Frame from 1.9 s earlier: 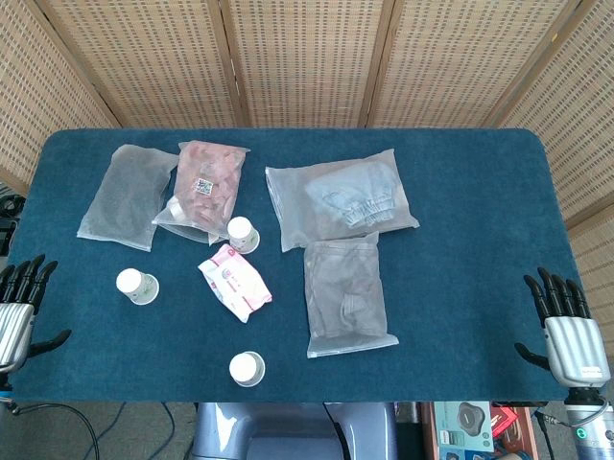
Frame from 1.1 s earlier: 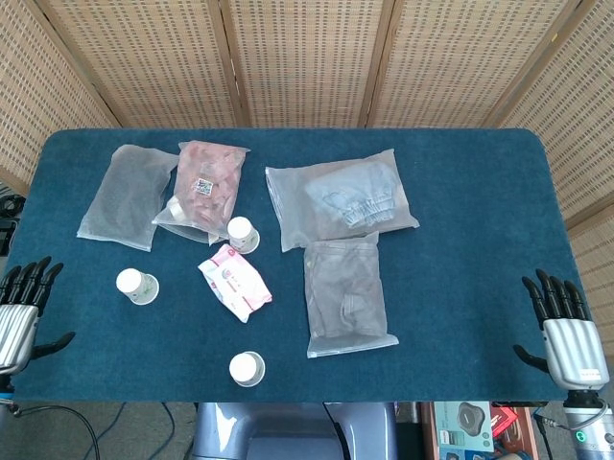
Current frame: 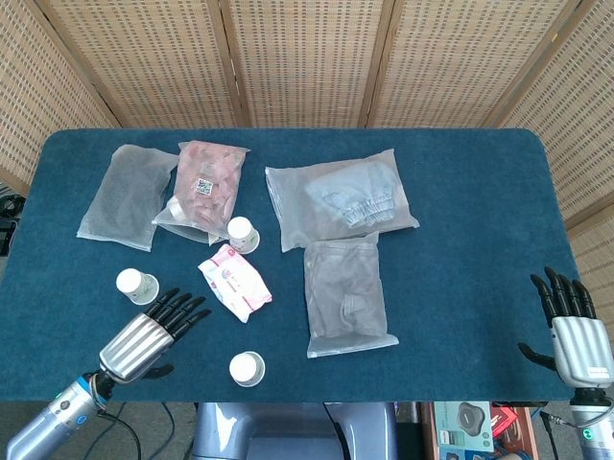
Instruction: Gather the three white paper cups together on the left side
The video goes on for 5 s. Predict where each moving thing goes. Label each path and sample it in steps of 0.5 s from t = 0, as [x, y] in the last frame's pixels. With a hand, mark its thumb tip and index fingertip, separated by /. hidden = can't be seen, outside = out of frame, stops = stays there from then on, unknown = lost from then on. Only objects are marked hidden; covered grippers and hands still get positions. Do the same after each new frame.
white paper cup: [247, 369] [247, 369] [247, 369] [247, 369] [245, 368] [232, 350] [195, 297] [190, 284] [180, 287] [168, 289] [168, 289]
left robot hand: [173, 367]/[210, 311] [212, 381]/[258, 333] [224, 379]/[261, 340] [228, 381]/[263, 346] [230, 381]/[255, 354] [216, 364]/[239, 336] [177, 316]/[198, 283] [177, 298]/[190, 267] [168, 300]/[180, 270] [156, 303]/[168, 272] [160, 300]/[177, 243]
right robot hand: [519, 344]/[532, 275] [523, 343]/[537, 274] [525, 342]/[540, 274] [529, 341]/[546, 273] [530, 340]/[548, 272] [530, 341]/[549, 272] [528, 342]/[545, 272] stops

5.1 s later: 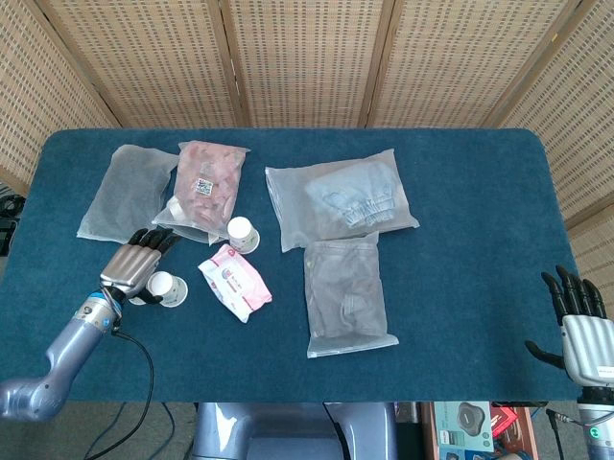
white paper cup: [243, 235] [243, 235] [243, 235] [243, 235] [243, 235] [241, 241] [239, 243] [242, 240] [220, 244] [169, 268] [138, 280]
left robot hand: [161, 299]/[179, 237] [171, 272]/[186, 204] [199, 256]/[212, 195] [232, 254]/[244, 200] [238, 252]/[248, 203] [242, 255]/[248, 219] [239, 255]/[244, 223] [241, 253]/[246, 222] [216, 258]/[225, 227] [163, 283]/[174, 253] [132, 295]/[142, 265]

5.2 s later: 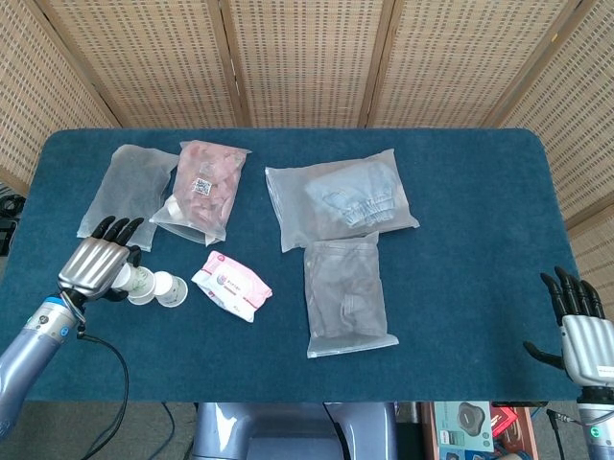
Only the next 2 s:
left robot hand: [127, 294]/[136, 264] [133, 293]/[142, 264] [133, 292]/[142, 262] [134, 291]/[147, 252] [130, 292]/[149, 235]

